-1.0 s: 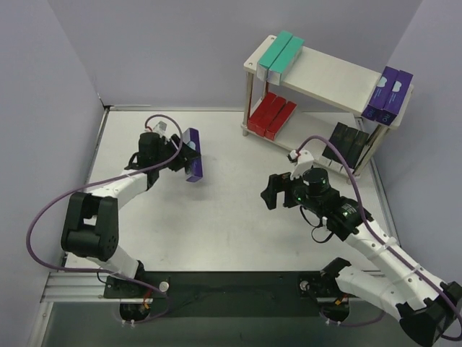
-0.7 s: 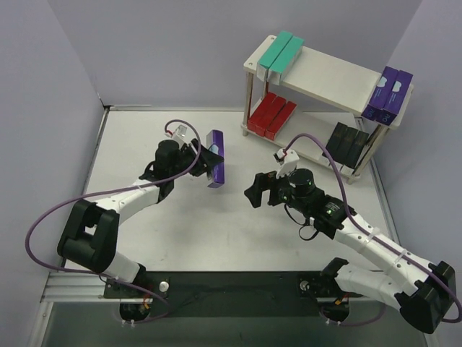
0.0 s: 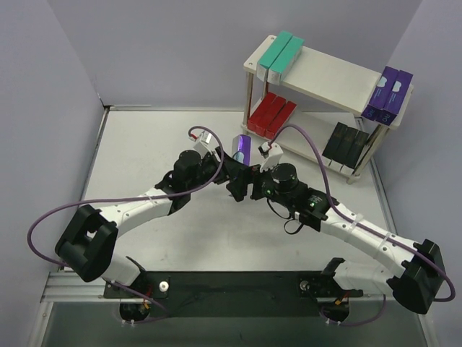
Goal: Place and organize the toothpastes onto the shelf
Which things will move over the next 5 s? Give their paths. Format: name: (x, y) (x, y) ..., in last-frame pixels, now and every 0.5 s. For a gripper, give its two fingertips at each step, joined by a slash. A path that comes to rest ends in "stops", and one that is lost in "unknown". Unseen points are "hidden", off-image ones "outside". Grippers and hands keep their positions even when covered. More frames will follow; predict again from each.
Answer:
purple toothpaste box: (240, 162) (241, 159) (242, 152) (266, 127) (323, 85) (341, 72) hidden (349, 84) hidden (350, 82) (352, 81)
left gripper: (247, 168)/(233, 162) (248, 166)/(234, 161) (237, 155)/(218, 152) (193, 134)/(158, 133) (176, 149)/(128, 148) (178, 160)/(135, 157) (181, 162)/(138, 159) (185, 163)/(141, 160) (187, 165)/(144, 160) stops
right gripper: (232, 192)/(249, 169) (233, 185)/(250, 168) (238, 176)/(251, 165) (262, 145)/(275, 138) (314, 94)/(330, 94) (334, 74)/(350, 77) (342, 74)/(357, 79) (343, 79)/(358, 84) stops

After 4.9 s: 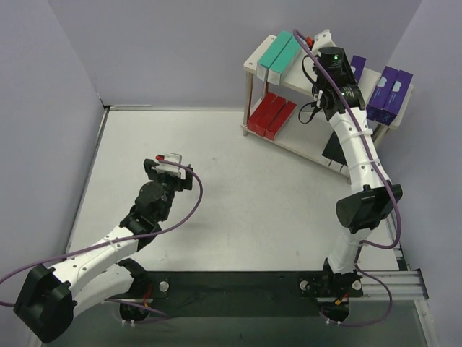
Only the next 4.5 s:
purple toothpaste box: (350, 81) (357, 82) (363, 85) (366, 87) stops
left gripper: (191, 166)/(147, 160) (191, 166)/(147, 160) (191, 166)/(147, 160) (191, 166)/(147, 160) (191, 166)/(147, 160) (191, 166)/(147, 160) (191, 166)/(147, 160) (185, 161)/(138, 157) (156, 170)/(107, 173) (134, 179)/(82, 187)
right gripper: (344, 77)/(357, 83) (350, 79)/(363, 85) (356, 81)/(369, 87) (358, 82)/(371, 88) (359, 82)/(373, 88) (347, 79)/(370, 82) (326, 63)/(370, 53) (362, 112)/(437, 124) (362, 172)/(420, 185) (354, 212)/(392, 220)

